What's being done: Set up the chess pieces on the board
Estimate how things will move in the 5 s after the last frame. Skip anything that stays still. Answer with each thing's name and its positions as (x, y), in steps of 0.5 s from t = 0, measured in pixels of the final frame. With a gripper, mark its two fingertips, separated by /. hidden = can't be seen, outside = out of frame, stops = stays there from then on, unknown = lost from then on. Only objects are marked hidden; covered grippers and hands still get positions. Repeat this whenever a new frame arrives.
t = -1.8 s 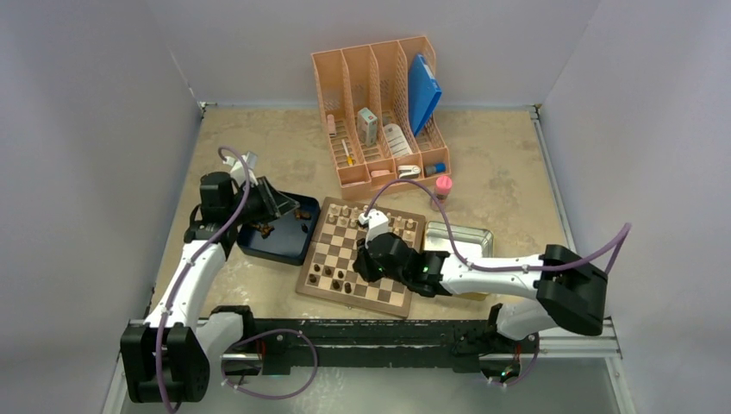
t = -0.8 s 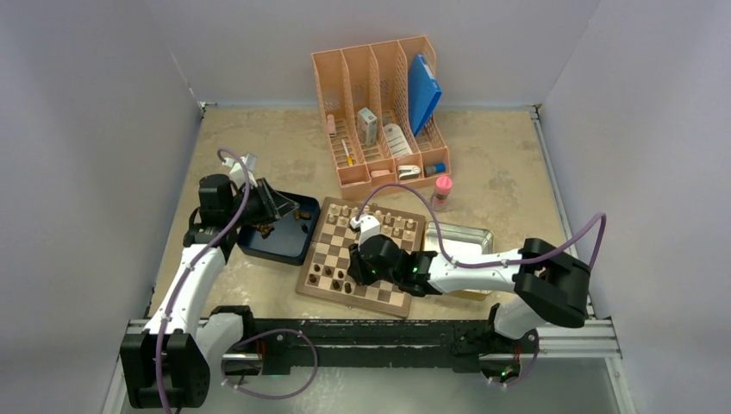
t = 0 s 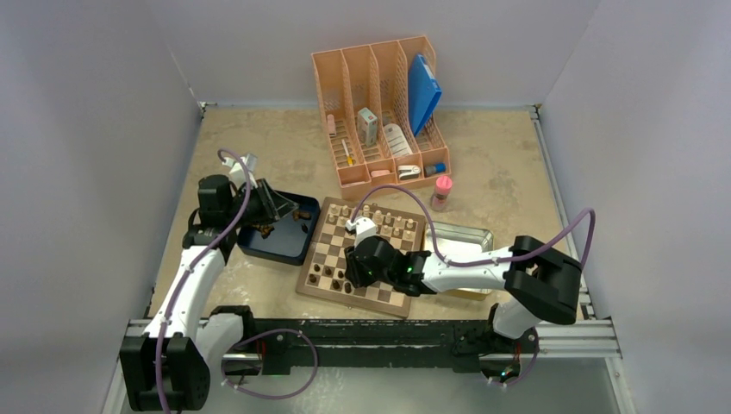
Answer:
dark chess piece: (287, 207) (287, 209) (299, 218) (312, 226) (313, 229) (316, 230) hidden hidden hidden hidden hidden
robot's left gripper: (293, 205)/(296, 204) (294, 209)/(297, 208) (306, 215)/(307, 212) (311, 220)/(311, 217) (311, 221)/(311, 217) (311, 221)/(311, 218) (306, 218)/(310, 205) (279, 216)/(296, 208) (262, 215)/(290, 206) (252, 218)/(283, 207) (253, 220)/(283, 208)
robot's right gripper: (346, 275)/(353, 270) (344, 268)/(355, 263) (313, 234)/(330, 224) (306, 234)/(318, 224) (308, 229)/(316, 223) (313, 225)/(314, 225) (332, 232)/(333, 232) (361, 275)/(362, 274) (374, 291)/(374, 291) stops

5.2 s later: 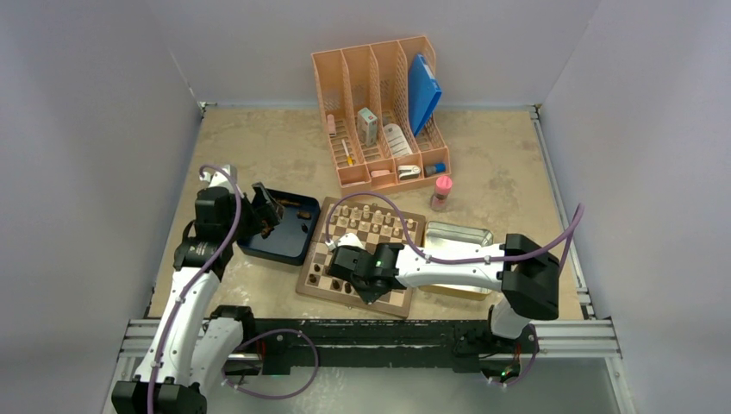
robot's left gripper: (253, 220)/(283, 208) (253, 220)/(283, 208) (253, 220)/(283, 208) (253, 220)/(283, 208) (251, 225)/(275, 210) (278, 224)/(288, 212) (289, 219)/(299, 214) (296, 222)/(305, 218) (297, 225)/(304, 222) stops
robot's right gripper: (370, 293)/(371, 292) (371, 292)/(372, 291) (369, 293)/(374, 289) (365, 296)/(376, 286) (356, 283)/(371, 273) (348, 259)/(362, 250) stops

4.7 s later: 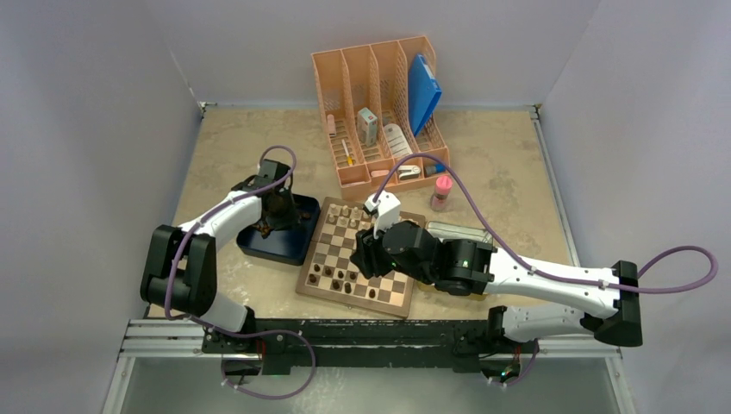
dark chess pawn: (300, 213) (300, 213) (300, 211) (300, 209) (300, 206) (321, 218) hidden hidden hidden hidden hidden
robot's left gripper: (292, 226)/(298, 225) (297, 225)/(304, 223) (300, 226)/(305, 225) (299, 221)/(302, 221) (301, 208)/(304, 208) (320, 217)/(322, 218) (354, 242)/(356, 243) (367, 264)/(370, 265) (368, 267)/(370, 268) (366, 273)/(369, 274) (365, 275)/(368, 276)
robot's right gripper: (351, 256)/(365, 247) (351, 256)/(365, 247) (351, 256)/(365, 247) (352, 258)/(365, 249) (358, 249)/(371, 243) (393, 213)/(408, 211) (415, 203)/(429, 203) (428, 197)/(441, 198) stops

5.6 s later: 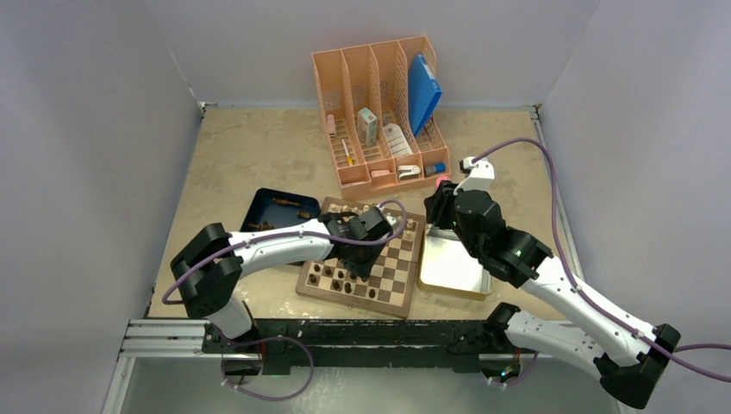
robot's left gripper: (365, 275)/(367, 277) (365, 276)/(368, 277) (365, 276)/(368, 277) (365, 276)/(368, 278) (365, 275)/(368, 277) (363, 275)/(367, 277) (361, 273)/(369, 278) (367, 248)/(379, 254) (313, 193)/(331, 195) (282, 212)/(291, 205) (293, 210)/(298, 204)
robot's right gripper: (427, 199)/(441, 199) (426, 199)/(440, 199) (425, 200)/(439, 200) (425, 199)/(439, 200) (425, 199)/(439, 199) (423, 197)/(437, 197) (421, 197)/(435, 197) (416, 200)/(431, 200) (420, 202)/(434, 201) (416, 205)/(429, 204) (411, 206)/(424, 205)

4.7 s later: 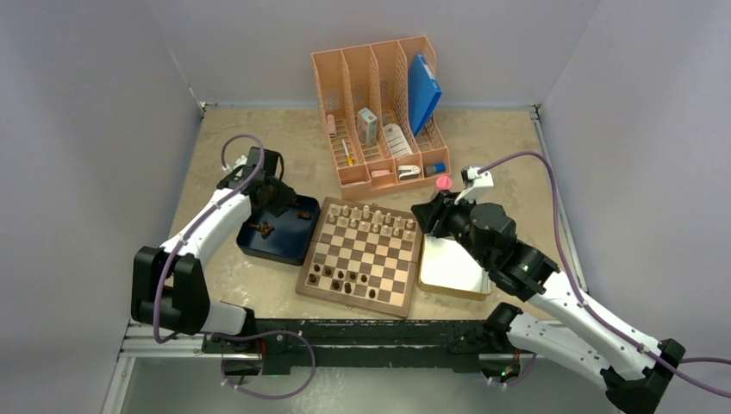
dark chess piece: (304, 215) (304, 215) (304, 215) (304, 215) (296, 220) (291, 219) (290, 210) (301, 213) (304, 213) stops
robot's left gripper: (287, 206)/(293, 199) (293, 210)/(298, 203) (293, 213)/(298, 207) (296, 218)/(301, 212) (297, 219)/(299, 215) (283, 218)/(285, 214) (283, 210)/(285, 204) (299, 215)/(301, 209) (305, 214)/(307, 209) stops
robot's right gripper: (413, 206)/(427, 204) (408, 207)/(421, 205) (408, 206)/(421, 204) (408, 206)/(422, 204) (408, 205)/(422, 203) (396, 208)/(409, 206) (345, 218)/(357, 213) (303, 219)/(315, 212) (306, 212)/(316, 209) stops

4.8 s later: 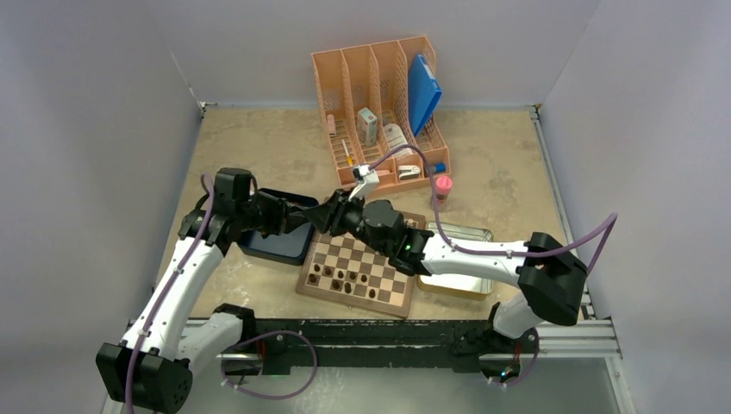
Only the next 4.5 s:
dark chess piece: (307, 213) (308, 212) (312, 211) (313, 210) (312, 210) (313, 210) (323, 209) (336, 219) (323, 255) hidden
robot's left gripper: (309, 216)/(310, 211) (309, 213)/(310, 207) (309, 210)/(310, 204) (308, 209)/(308, 204) (306, 208)/(306, 203) (307, 208)/(307, 202) (303, 216)/(307, 198) (287, 196)/(307, 186) (270, 196)/(287, 185) (258, 209)/(274, 195)
robot's right gripper: (304, 212)/(312, 210) (306, 210)/(314, 209) (310, 215)/(316, 214) (314, 211)/(318, 210) (313, 213)/(318, 212) (313, 211)/(314, 211) (320, 212)/(320, 212) (342, 222)/(342, 222) (332, 260)/(332, 260) (320, 281)/(320, 281)

